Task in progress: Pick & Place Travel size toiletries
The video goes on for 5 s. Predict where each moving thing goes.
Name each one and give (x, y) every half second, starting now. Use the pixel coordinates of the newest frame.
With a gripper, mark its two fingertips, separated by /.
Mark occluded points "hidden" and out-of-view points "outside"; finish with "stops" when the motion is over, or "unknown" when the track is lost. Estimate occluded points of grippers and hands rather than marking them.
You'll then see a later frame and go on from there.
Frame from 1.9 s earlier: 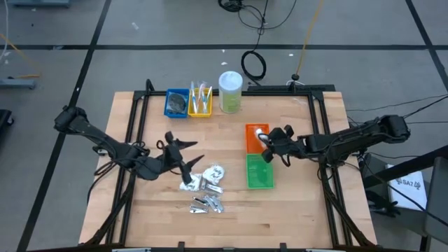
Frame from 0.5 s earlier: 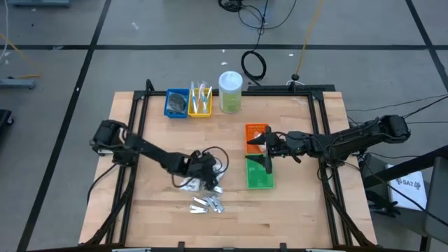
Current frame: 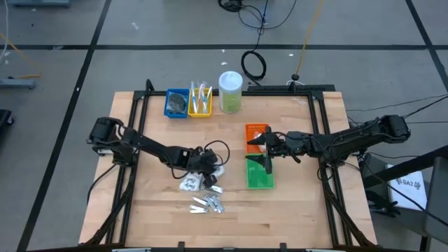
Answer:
white plastic-wrapped packet: (216, 171) (217, 162) (226, 154) (228, 157) (229, 157) (230, 157) (245, 150) (259, 143) (262, 142) (259, 142) (257, 141)
robot's left gripper: (216, 167)/(217, 169) (217, 161)/(217, 161) (227, 154)/(227, 155) (228, 157)/(228, 157) (229, 156)/(229, 157) (229, 158)/(230, 162) (212, 156)/(214, 171) (203, 155)/(208, 167) (204, 155)/(208, 167) (203, 156)/(207, 167) (193, 170)/(197, 179)
robot's right gripper: (245, 155)/(246, 142) (245, 155)/(246, 143) (239, 162)/(239, 149) (231, 164)/(231, 151) (230, 160)/(230, 154) (231, 156)/(231, 156) (254, 137)/(254, 137) (264, 136)/(264, 136) (262, 136)/(264, 134) (259, 132)/(264, 126) (256, 135)/(259, 128)

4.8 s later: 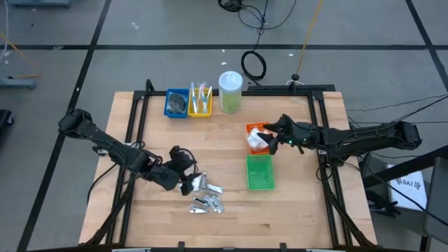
white plastic-wrapped packet: (191, 182) (192, 181) (193, 180) (195, 179) (216, 153) (224, 149) (228, 145) (235, 139) (242, 136) (249, 135) (256, 135)
robot's left gripper: (199, 162)/(203, 173) (191, 176)/(194, 186) (190, 178)/(192, 186) (192, 177)/(192, 177) (220, 153)/(220, 153) (222, 152)/(222, 153) (223, 153)/(223, 153) (223, 165)/(224, 175) (208, 163)/(210, 180) (207, 156)/(211, 171) (206, 155)/(210, 170)
robot's right gripper: (257, 132)/(261, 125) (255, 136)/(259, 129) (256, 138)/(259, 131) (256, 138)/(258, 132) (247, 151)/(247, 143) (229, 158)/(229, 145) (222, 153)/(223, 146) (224, 146)/(224, 145) (259, 127)/(259, 126) (263, 132)/(264, 130) (256, 137)/(261, 130)

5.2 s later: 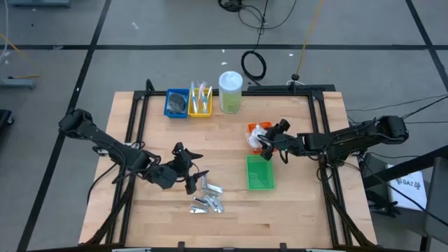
small silver tube: (204, 182) (204, 182) (204, 182) (204, 182) (204, 182) (204, 182) (208, 178) (223, 170) (226, 167) (228, 164) (230, 160)
robot's left gripper: (205, 156)/(210, 170) (204, 155)/(209, 170) (204, 155)/(209, 169) (200, 174)/(205, 186) (199, 174)/(208, 182) (197, 176)/(202, 180) (199, 178)/(200, 178) (223, 171)/(223, 172) (232, 159)/(232, 159) stops
robot's right gripper: (256, 138)/(262, 128) (261, 140)/(268, 130) (261, 136)/(267, 128) (255, 150)/(255, 140) (252, 151)/(254, 141) (252, 151)/(254, 141) (252, 151)/(254, 141) (248, 159)/(248, 147) (232, 170)/(231, 156) (225, 166)/(225, 155) (223, 162)/(223, 160)

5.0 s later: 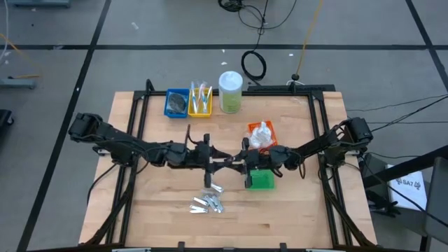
small silver tube: (230, 160) (241, 166) (252, 171) (259, 174) stops
small silver tube: (216, 187) (216, 187) (216, 187) (216, 187) (216, 187) (216, 186) (218, 179) (218, 168) (220, 165) (223, 163) (224, 163)
robot's left gripper: (232, 157)/(233, 162) (209, 153)/(213, 168) (209, 155)/(215, 167) (211, 164)/(215, 177) (216, 175)/(215, 188) (214, 177)/(214, 189) (214, 180)/(214, 183) (218, 161)/(218, 163) (221, 159)/(222, 161) stops
robot's right gripper: (223, 162)/(223, 160) (252, 178)/(252, 176) (260, 176)/(261, 173) (254, 182)/(254, 175) (253, 185)/(251, 176) (253, 186)/(251, 177) (253, 185)/(251, 177) (248, 174)/(248, 166) (235, 166)/(236, 159) (224, 166)/(224, 158) (224, 162)/(224, 161)

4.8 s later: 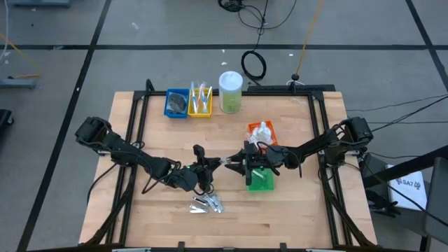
small silver tube: (224, 161) (225, 166) (237, 170) (259, 173) (261, 177) (262, 181) stops
small silver tube: (209, 195) (209, 195) (209, 195) (209, 195) (209, 195) (209, 195) (209, 195) (210, 195) (210, 192) (212, 186) (220, 182)
robot's left gripper: (221, 160)/(222, 162) (223, 163)/(223, 165) (214, 175)/(214, 184) (196, 161)/(198, 169) (201, 166)/(203, 174) (203, 176)/(204, 184) (204, 186)/(204, 193) (204, 187)/(204, 194) (205, 188)/(205, 190) (215, 178)/(215, 179) (221, 180)/(221, 181)
robot's right gripper: (224, 164)/(224, 159) (224, 163)/(224, 163) (233, 163)/(233, 162) (263, 171)/(263, 171) (264, 173)/(265, 169) (261, 177)/(262, 168) (259, 178)/(260, 168) (258, 178)/(260, 168) (258, 178)/(259, 168) (241, 182)/(241, 171) (228, 182)/(227, 172)

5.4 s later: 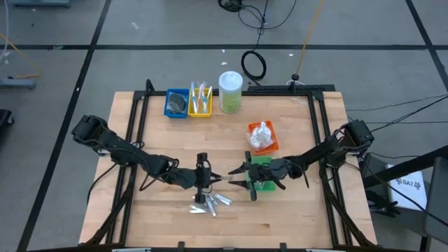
small silver tube: (226, 178) (241, 176) (255, 175) (260, 175) (258, 175) (254, 176) stops
small silver tube: (223, 200) (223, 200) (223, 200) (223, 200) (223, 200) (223, 200) (223, 200) (223, 197) (223, 192) (221, 176) (221, 166)
robot's left gripper: (222, 178)/(222, 179) (223, 176)/(223, 179) (209, 175)/(209, 183) (202, 165)/(205, 172) (205, 171)/(206, 178) (211, 180)/(212, 188) (222, 195)/(221, 202) (222, 194)/(220, 201) (218, 191)/(218, 192) (218, 168)/(218, 170) (217, 164)/(217, 165)
robot's right gripper: (228, 181)/(227, 174) (227, 179)/(227, 177) (244, 174)/(244, 173) (264, 175)/(264, 173) (263, 178)/(265, 168) (261, 182)/(263, 170) (261, 182)/(262, 170) (260, 183)/(261, 170) (260, 183)/(261, 170) (246, 174)/(249, 162) (225, 171)/(226, 162)

